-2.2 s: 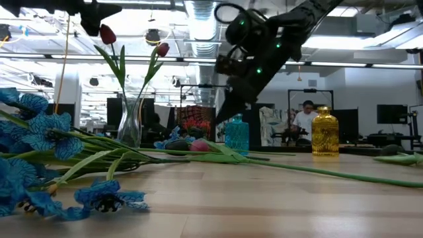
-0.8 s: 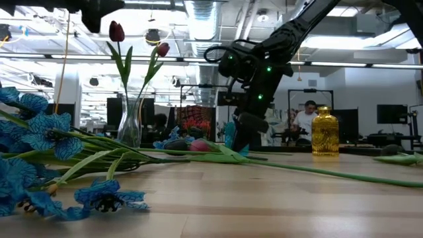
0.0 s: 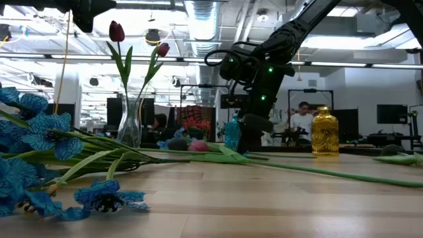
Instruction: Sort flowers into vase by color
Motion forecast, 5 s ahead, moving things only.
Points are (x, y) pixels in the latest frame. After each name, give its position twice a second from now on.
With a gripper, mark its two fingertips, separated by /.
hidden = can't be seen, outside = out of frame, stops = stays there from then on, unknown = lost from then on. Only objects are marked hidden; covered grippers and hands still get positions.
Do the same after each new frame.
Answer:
black tulip: (230, 150) (230, 117) (254, 56) (287, 39) (302, 46) (305, 57) (309, 67) (310, 71) (312, 79) (315, 91) (315, 93)
robot's left gripper: (116, 5)/outside (116, 4)/outside (116, 4)/outside (122, 12)/outside (124, 14)/(118, 1) (124, 15)/(119, 3) stops
robot's right gripper: (238, 154)/(238, 153) (234, 117)/(234, 117) (252, 57)/(252, 57) (289, 41)/(289, 41) (300, 46)/(300, 46) (301, 53)/(302, 53) (305, 69)/(306, 69) (306, 72)/(307, 71) (310, 78)/(318, 77) (309, 82)/(320, 81) (319, 70)/(327, 75)

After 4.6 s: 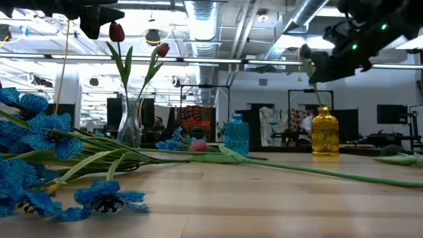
black tulip: (408, 157) (408, 157) (408, 157) (408, 157) (408, 157) (405, 158) (390, 151) (365, 127) (341, 95) (317, 64) (291, 38)
red tulip: (124, 78) (124, 78) (133, 78) stops
robot's left gripper: (124, 15)/(119, 3) (126, 20)/(120, 8) (148, 34)/(144, 24) (152, 41)/(148, 31) (151, 38)/(147, 28) (151, 39)/(147, 29) (151, 39)/(147, 29) (151, 39)/(147, 29) (151, 39)/(147, 29) (152, 39)/(148, 29) (154, 33)/(150, 22)
robot's right gripper: (309, 81)/(320, 80) (322, 68)/(330, 75) (355, 90)/(373, 99) (398, 136)/outside (419, 167)/outside (422, 170)/outside (422, 169)/outside (328, 104)/(331, 105) (316, 30)/(318, 30) (322, 38)/(325, 38) (257, 47)/(259, 48)

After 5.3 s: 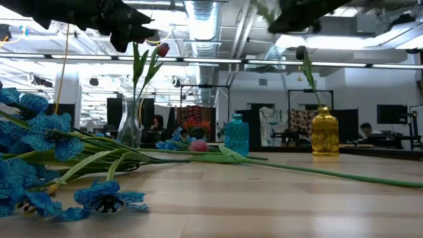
black tulip: (274, 28) (319, 15) (331, 28) (327, 42) (324, 61) (324, 73) (323, 80) stops
robot's left gripper: (154, 33)/(150, 22) (154, 33)/(150, 22) (154, 33)/(150, 22) (154, 33)/(150, 22) (154, 33)/(150, 22) (154, 33)/(150, 22) (154, 33)/(150, 22) (153, 36)/(149, 24) (147, 33)/(144, 18) (142, 19)/(135, 1) (134, 9)/outside
robot's right gripper: (269, 30)/(270, 31) (317, 7)/(318, 8) (326, 17)/(327, 17) (321, 30)/(323, 31) (321, 47)/(323, 48) (322, 62)/(323, 62) (320, 62)/(325, 63) (319, 67)/(328, 69) (316, 54)/(325, 58) (315, 47)/(321, 52) (315, 29)/(319, 37)

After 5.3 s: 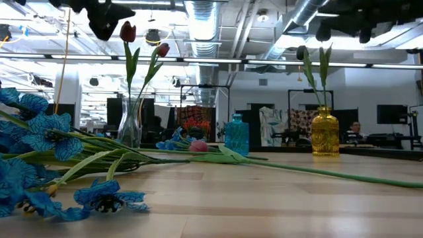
bunch of blue flowers: (202, 145) (202, 145) (202, 145) (202, 145) (202, 145) (202, 145) (202, 145) (205, 143) (210, 138) (218, 118) (235, 75)
robot's left gripper: (134, 14)/outside (146, 42)/(141, 26) (168, 47)/(165, 34) (168, 47)/(164, 34) (168, 48)/(164, 34) (168, 48)/(164, 34) (168, 47)/(163, 33) (167, 47)/(162, 33) (162, 28)/(156, 13) outside outside
robot's right gripper: (318, 11)/(320, 22) (292, 2)/(295, 14) (235, 36)/(244, 40) (205, 88)/(216, 88) (201, 119)/(211, 118) (205, 131)/(217, 131) (208, 151)/(220, 148) (212, 155)/(218, 153) (222, 144)/(223, 143) (235, 117)/(236, 117) (256, 78)/(256, 78)

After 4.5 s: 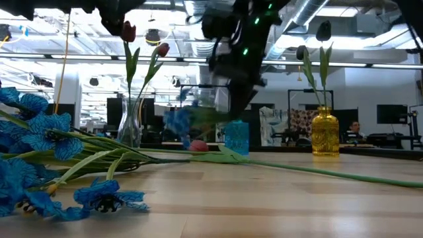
bunch of blue flowers: (218, 118) (235, 75) (237, 25) (234, 38) (231, 46) (231, 50) (229, 60) (227, 69) (228, 80) (231, 91) (230, 90)
robot's right gripper: (235, 117)/(236, 117) (256, 78)/(256, 78) (238, 34)/(239, 35) (232, 46)/(233, 47) (228, 57)/(229, 57) (229, 64)/(231, 64) (227, 72)/(229, 72) (226, 78)/(229, 78) (228, 85)/(238, 84) (231, 84)/(244, 83) (234, 80)/(248, 78)

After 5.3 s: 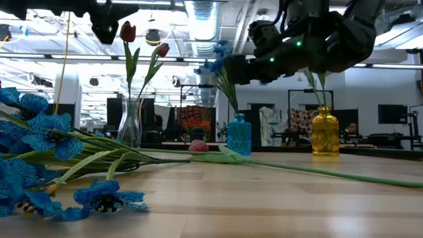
black tulip: (116, 149) (116, 149) (116, 149) (116, 149) (116, 149) (120, 138) (129, 118) (120, 99) (125, 72) (130, 67) (132, 70)
pink tulip: (291, 166) (291, 166) (291, 166) (291, 166) (291, 166) (298, 161) (311, 151) (317, 160) (315, 165) stops
robot's left gripper: (137, 8)/outside (130, 60)/(125, 44) (125, 112)/(119, 106) (120, 141)/(112, 138) (114, 153)/(110, 152) (112, 151)/(112, 150) (139, 120)/(139, 119) (139, 105)/(139, 104) (142, 76)/(142, 75) (161, 65)/(161, 63) (161, 59)/(161, 58)
robot's right gripper: (231, 77)/(245, 75) (228, 74)/(243, 73) (221, 74)/(235, 73) (206, 81)/(216, 81) (204, 87)/(213, 88) (200, 84)/(206, 87) (182, 80)/(185, 83) (183, 76)/(183, 80) (173, 59)/(174, 64) stops

